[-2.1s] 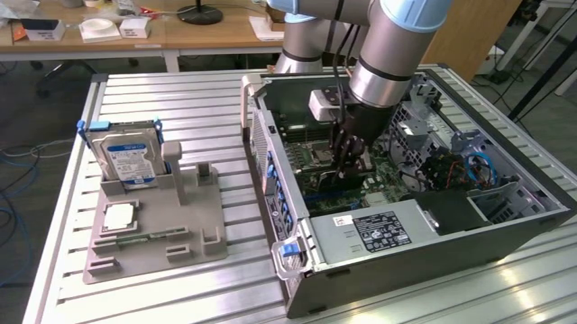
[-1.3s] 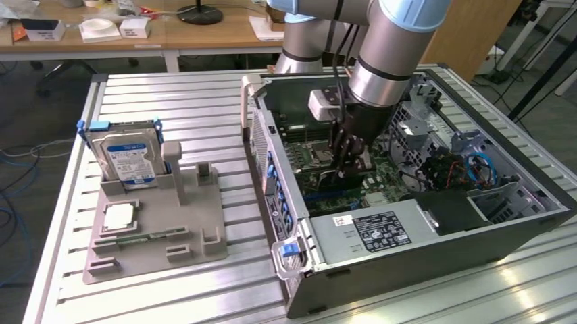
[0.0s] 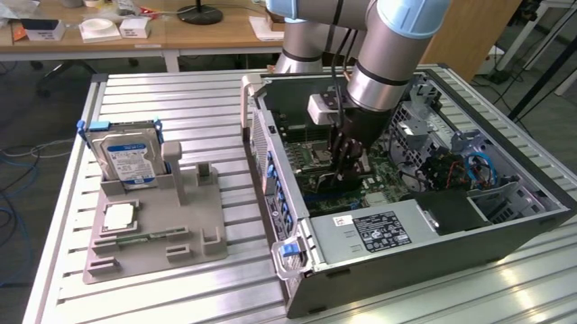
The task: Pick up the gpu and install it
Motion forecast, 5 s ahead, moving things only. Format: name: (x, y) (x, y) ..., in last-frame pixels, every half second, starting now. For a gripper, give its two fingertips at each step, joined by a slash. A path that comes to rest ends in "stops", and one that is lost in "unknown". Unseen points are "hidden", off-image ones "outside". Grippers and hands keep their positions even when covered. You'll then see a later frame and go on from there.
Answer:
gripper: (332, 179)/(336, 185) (332, 171)/(339, 184) (336, 159)/(343, 174) (338, 165)/(340, 168) (339, 167)/(339, 167) (339, 167)/(339, 167) (337, 167)/(337, 168) (334, 168)/(334, 168) (333, 170)/(333, 171) (334, 174)/(334, 174) (333, 175)/(333, 176)

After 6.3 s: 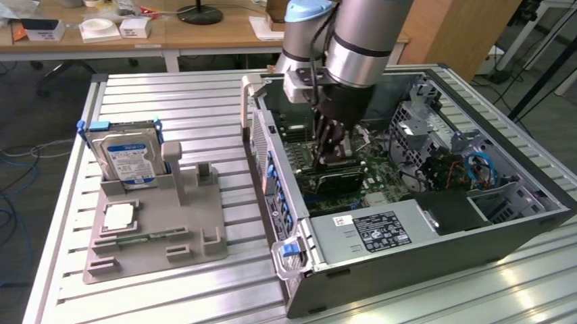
gripper: (316, 170)/(316, 170) (305, 170)/(305, 170) (293, 171)/(294, 172) (293, 171)/(293, 171) (293, 170)/(293, 170) stops

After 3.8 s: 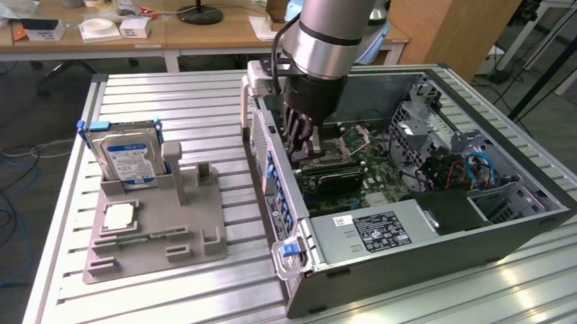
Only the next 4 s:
gripper: (291, 168)/(291, 168) (291, 168)/(291, 169) (291, 166)/(291, 166) (290, 167)/(291, 168) (290, 169)/(290, 169) (289, 170)/(289, 170) (289, 172)/(289, 172) (294, 170)/(294, 170) (306, 165)/(306, 166)

